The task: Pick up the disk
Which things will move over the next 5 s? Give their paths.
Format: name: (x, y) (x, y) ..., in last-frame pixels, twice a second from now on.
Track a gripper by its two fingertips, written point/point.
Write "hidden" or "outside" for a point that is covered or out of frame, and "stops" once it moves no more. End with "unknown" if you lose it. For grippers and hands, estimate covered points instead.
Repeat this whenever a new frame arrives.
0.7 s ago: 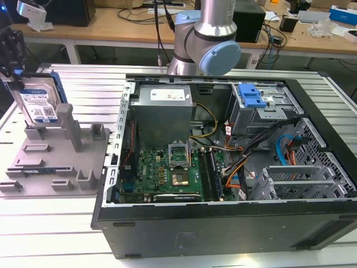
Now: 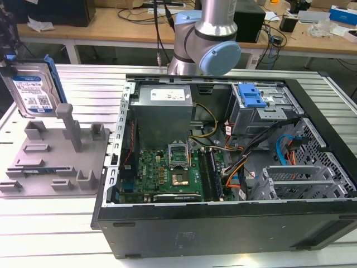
hard disk in blue caddy: (34, 88) (31, 80) (27, 71) (22, 61) (18, 51) (14, 42) (12, 39) (12, 38) (11, 36) stops
robot gripper: (9, 76)/(12, 70) (5, 66)/(7, 60) (2, 60)/(4, 55) outside outside outside outside outside outside outside outside

